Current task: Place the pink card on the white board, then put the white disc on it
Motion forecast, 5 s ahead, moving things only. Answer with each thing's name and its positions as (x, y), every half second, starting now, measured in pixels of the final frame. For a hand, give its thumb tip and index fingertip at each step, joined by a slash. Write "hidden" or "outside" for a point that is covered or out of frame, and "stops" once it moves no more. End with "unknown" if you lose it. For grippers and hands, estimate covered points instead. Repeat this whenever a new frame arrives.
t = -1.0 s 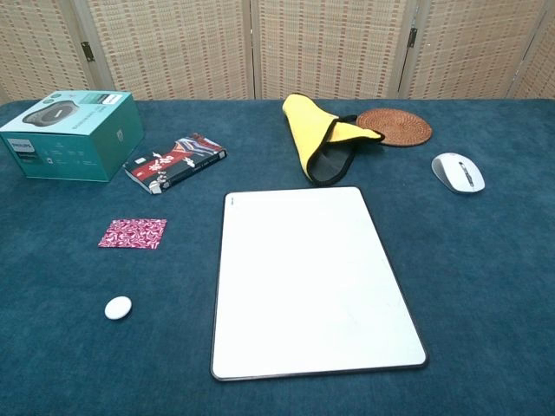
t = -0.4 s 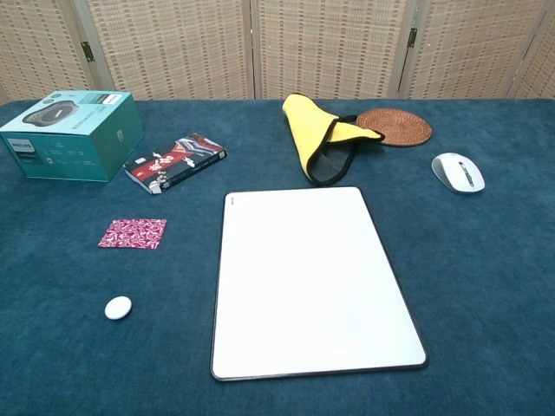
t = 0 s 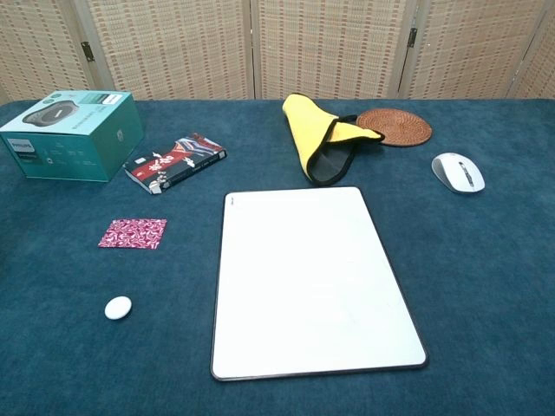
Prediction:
pink patterned card: (134, 233) (134, 233) (134, 233) (134, 233) (134, 233) (134, 234) (141, 232) (178, 221) (233, 224) (257, 244) (257, 244)
robot hand: outside (51, 201)/(87, 153) (98, 226)/(131, 185) (121, 244)/(149, 208) (122, 251)/(147, 217) (123, 251)/(146, 219) (132, 248)/(154, 217) (166, 237)/(192, 205) (222, 240)/(250, 206) (244, 254)/(278, 208) (205, 244)/(237, 206)

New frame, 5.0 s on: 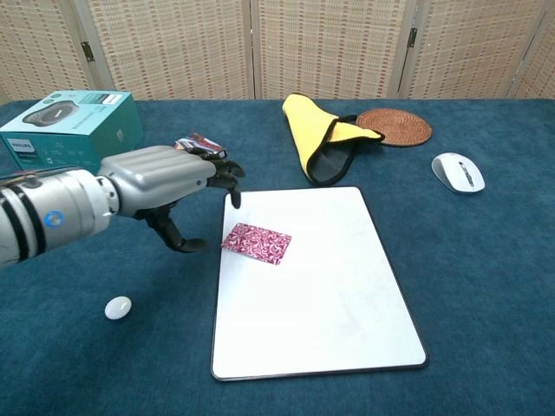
white disc: (118, 308) (118, 308) (118, 308) (118, 308) (118, 308) (120, 309) (154, 270) (223, 238) (269, 235) (264, 240) (264, 241)
robot hand: (205, 244)/(237, 206) (140, 270)/(178, 231) (104, 315)/(143, 279) (102, 326)/(139, 294) (108, 322)/(132, 298) (111, 322)/(132, 301) (145, 283)/(166, 262) (216, 250)/(232, 230) (262, 245)/(277, 226) (258, 246)/(271, 228) (238, 218)/(271, 166)

